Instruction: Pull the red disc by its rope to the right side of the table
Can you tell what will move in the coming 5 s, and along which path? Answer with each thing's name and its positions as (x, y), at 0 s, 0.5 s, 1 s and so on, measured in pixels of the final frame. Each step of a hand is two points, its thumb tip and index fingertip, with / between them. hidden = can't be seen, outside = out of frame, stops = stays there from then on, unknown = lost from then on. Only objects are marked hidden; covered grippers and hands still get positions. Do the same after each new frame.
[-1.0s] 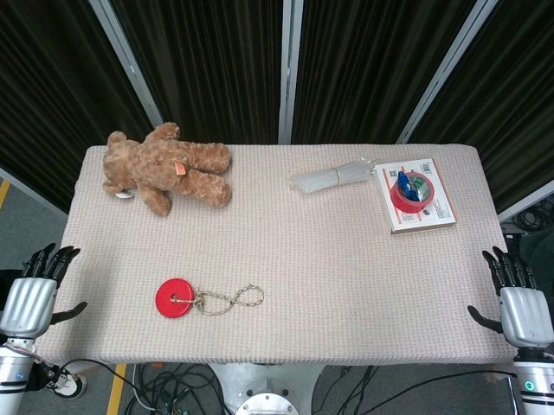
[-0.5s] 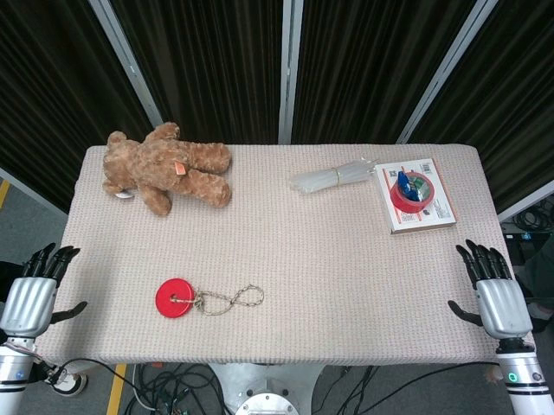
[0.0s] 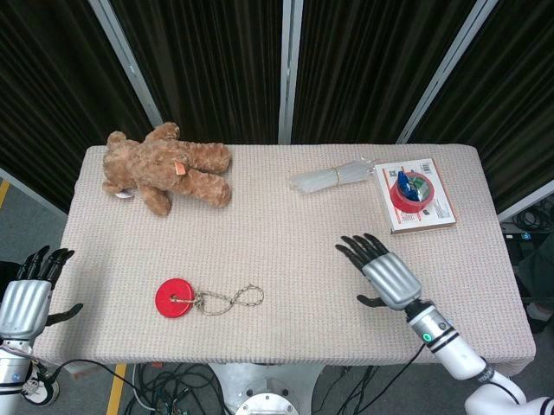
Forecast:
red disc: (175, 297) (175, 297) (175, 297) (175, 297) (175, 297) (175, 297) (175, 297) (175, 297) (175, 297) (222, 286) (302, 275)
braided rope: (222, 300) (222, 300) (222, 300) (222, 300) (222, 300) (222, 300) (220, 301) (218, 301) (229, 293) (290, 275) (373, 266)
left robot hand: (82, 305)/(74, 252) (75, 306)/(66, 252) (69, 307)/(58, 253) (67, 308)/(54, 255) (66, 309)/(53, 256) (65, 310)/(52, 257) (65, 310)/(52, 258) (65, 310)/(52, 257) (65, 308)/(51, 255) (70, 306)/(58, 253) (73, 306)/(62, 253)
right robot hand: (357, 297)/(336, 246) (274, 314)/(236, 272) (251, 316)/(216, 279) (243, 317)/(211, 284) (238, 312)/(215, 292) (239, 306)/(228, 298) (229, 293)/(228, 290) (232, 284)/(237, 295) (255, 269)/(260, 282) (331, 248)/(332, 260) (421, 244)/(419, 250)

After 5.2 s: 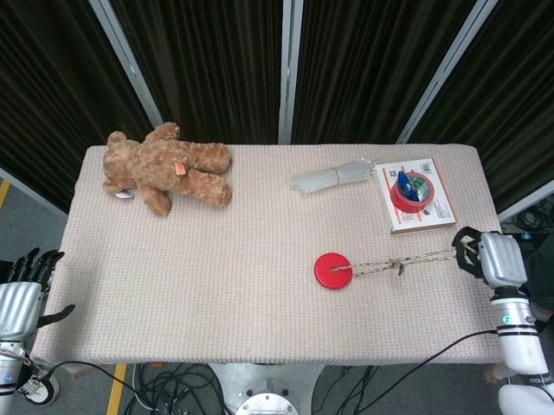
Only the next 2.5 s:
red disc: (333, 271) (382, 267) stops
braided rope: (407, 262) (452, 262) (435, 255) (381, 258) (370, 259) (371, 260)
right robot hand: (457, 243)/(454, 246) (509, 246)/(506, 239) (454, 229)/(449, 230) (351, 229)/(351, 241) (380, 271)/(362, 213) (439, 289)/(439, 227)

